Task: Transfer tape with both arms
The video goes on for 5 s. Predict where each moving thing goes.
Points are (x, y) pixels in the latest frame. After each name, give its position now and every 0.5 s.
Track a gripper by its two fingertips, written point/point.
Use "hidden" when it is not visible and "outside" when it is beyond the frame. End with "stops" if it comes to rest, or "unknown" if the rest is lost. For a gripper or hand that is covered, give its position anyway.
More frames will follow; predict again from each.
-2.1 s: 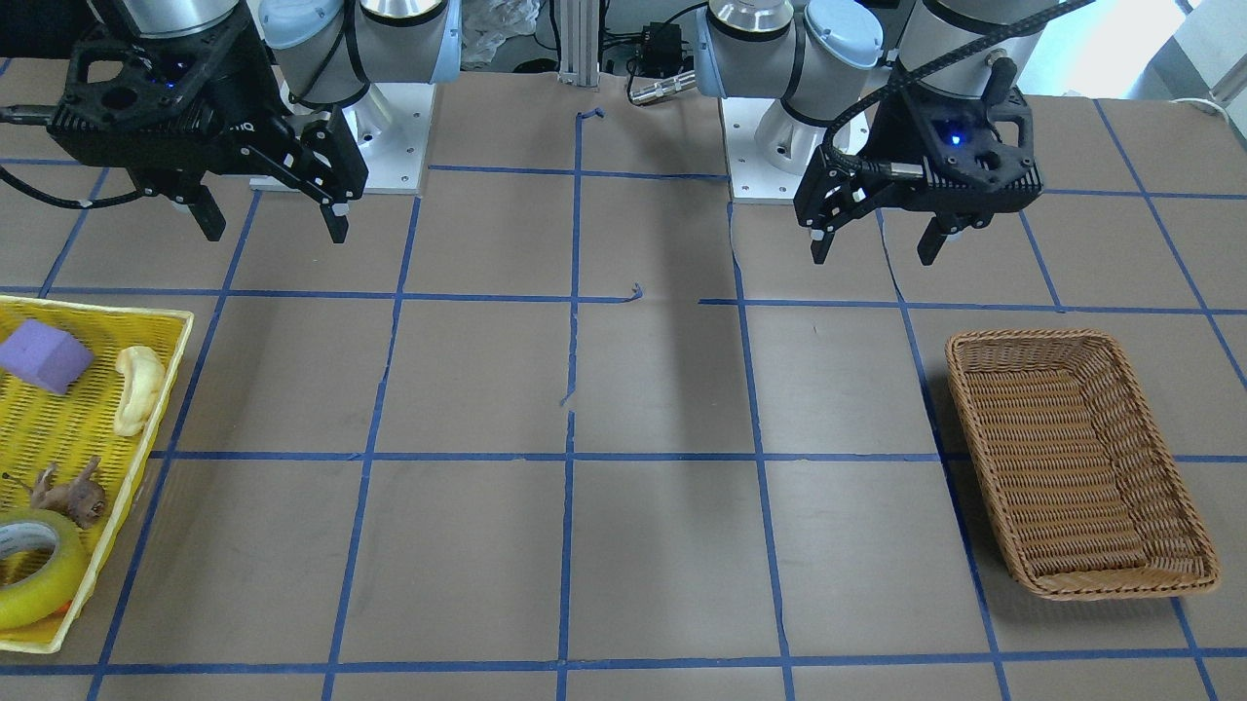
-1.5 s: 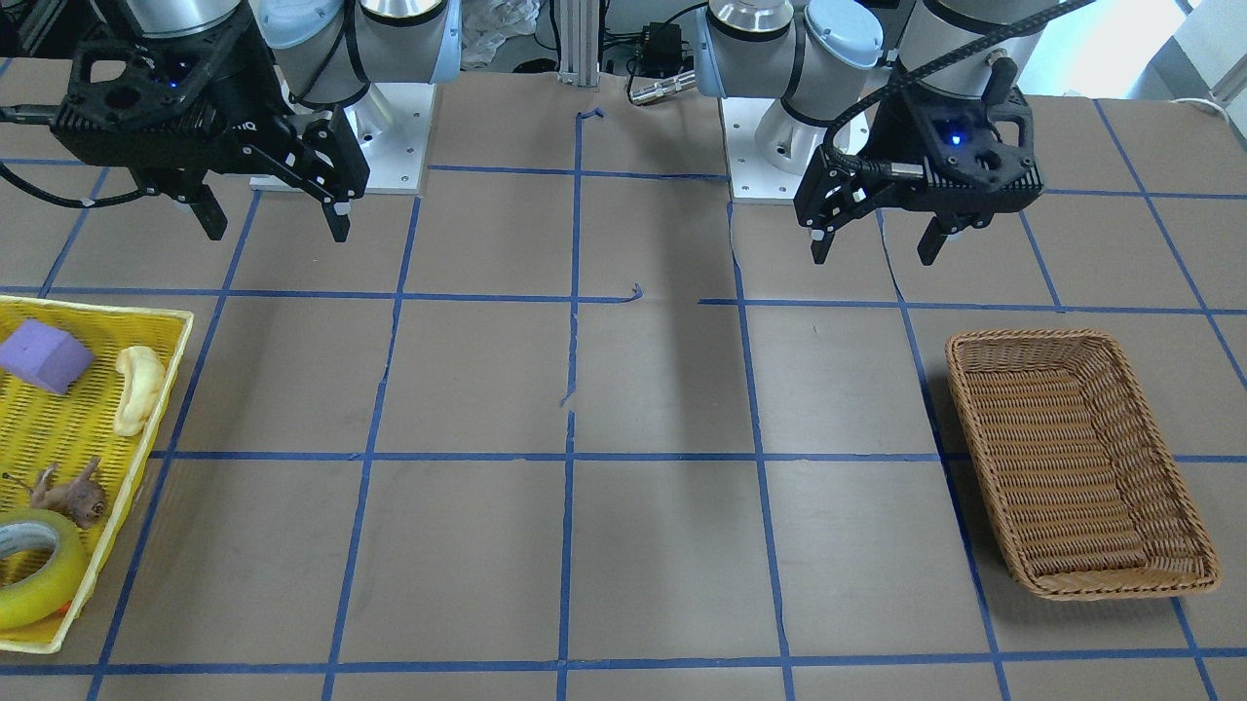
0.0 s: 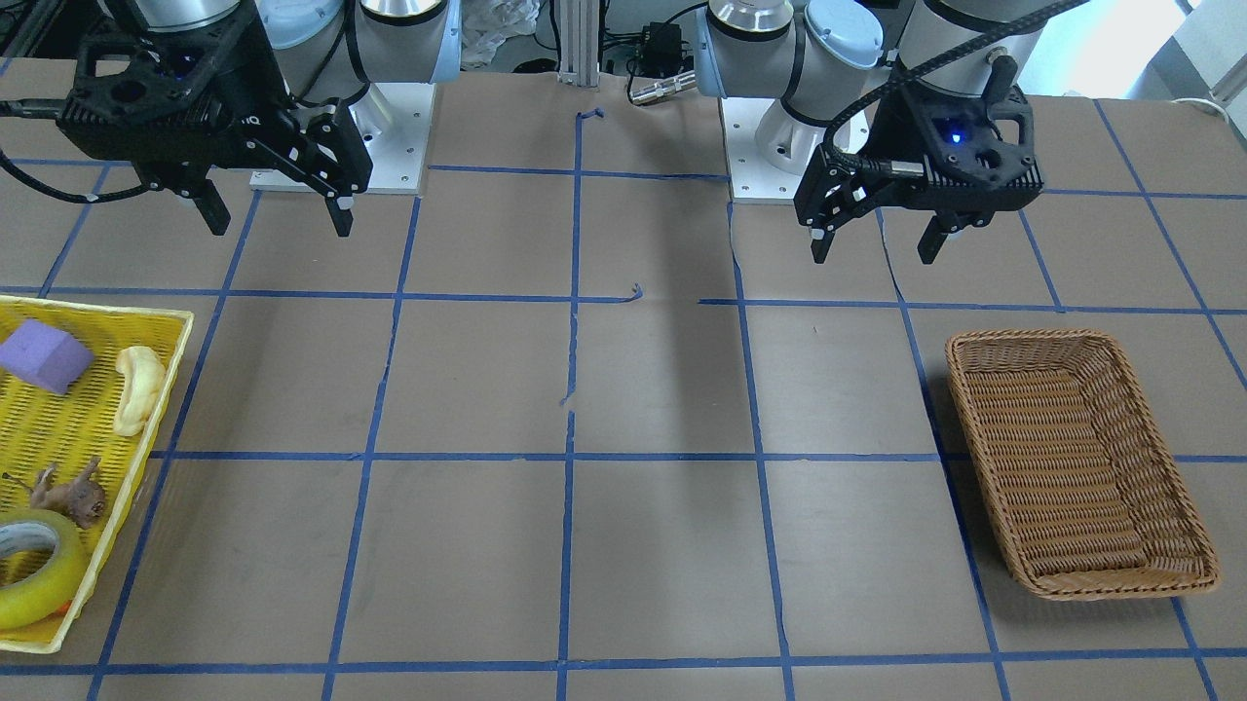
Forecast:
yellow tape roll: (25, 567) (25, 567) (25, 567) (25, 567) (25, 567) (25, 567) (22, 554) (39, 536) (110, 500) (236, 469) (453, 447)
robot's right gripper: (345, 231)/(234, 230) (332, 237)/(221, 243) (183, 322)/(74, 333) (49, 436)/outside outside outside outside outside outside (197, 479)/(178, 491) (441, 445)/(425, 453)

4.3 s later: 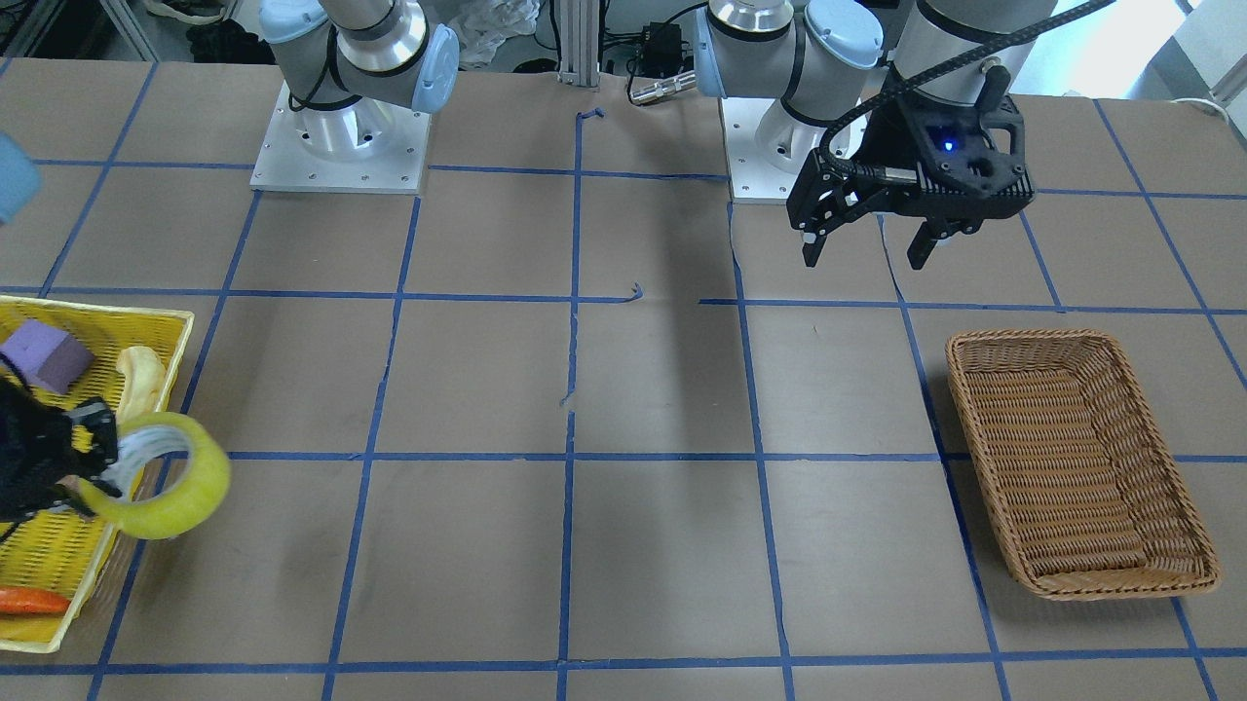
yellow tape roll: (160, 475) (406, 456) (515, 423) (561, 405) (561, 405) (561, 405) (561, 405) (561, 405) (571, 406) (640, 410) (754, 420)
robot's left gripper: (907, 264)/(811, 262) (908, 264)/(812, 262) (908, 263)/(812, 261) (906, 265)/(811, 263) (900, 288)/(807, 289) (779, 369)/(694, 370) (639, 395)/(565, 396) (621, 399)/(555, 400) (608, 399)/(574, 399) (636, 404)/(619, 403) (813, 410)/(795, 409)
robot's right gripper: (112, 488)/(91, 502) (376, 460)/(359, 468) (525, 405)/(510, 410) (544, 394)/(502, 405) (502, 396)/(422, 408) (413, 354)/(315, 359) (357, 318)/(250, 318) (356, 301)/(250, 300) stops

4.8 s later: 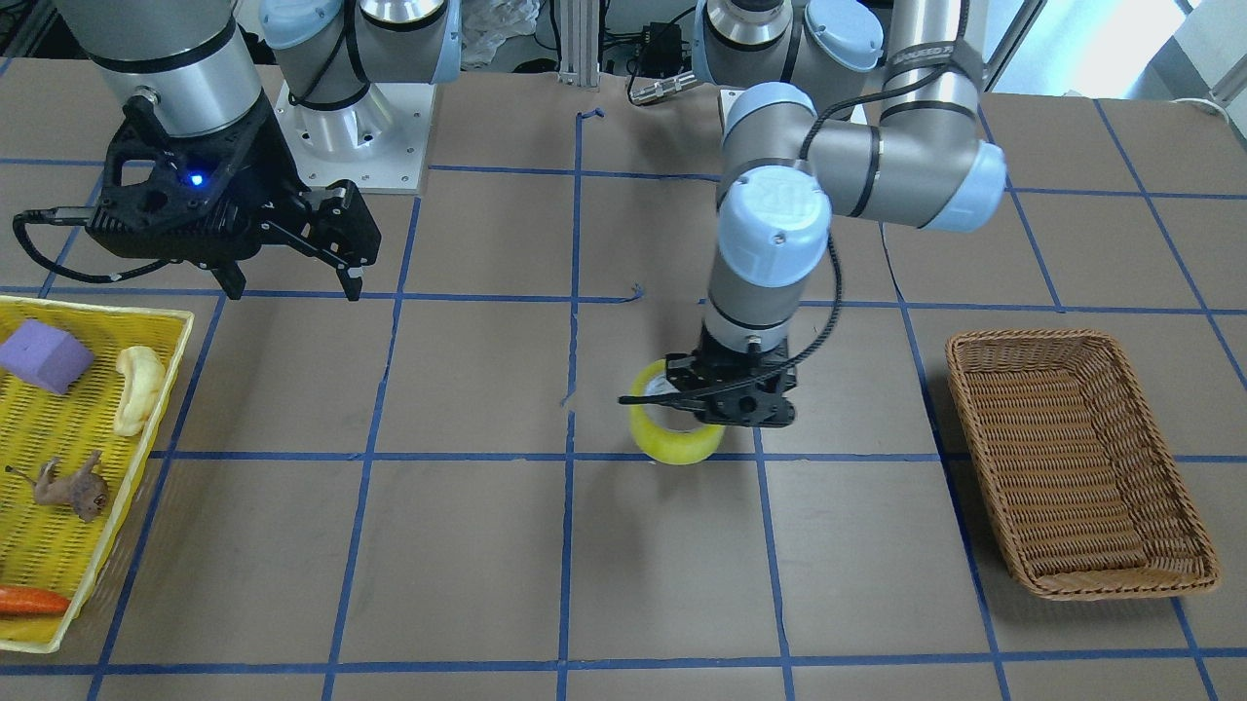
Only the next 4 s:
yellow tape roll: (676, 413) (843, 428) (1010, 444) (1084, 458) (1060, 471) stops
robot's left gripper: (723, 409)/(706, 408) (932, 414)/(914, 413) (1105, 423)/(1088, 420) (1131, 474)/(1114, 471) (1129, 475)/(1096, 468) (1178, 473)/(1086, 443) (980, 403)/(881, 370) (873, 279)/(780, 260) (886, 241)/(793, 236)

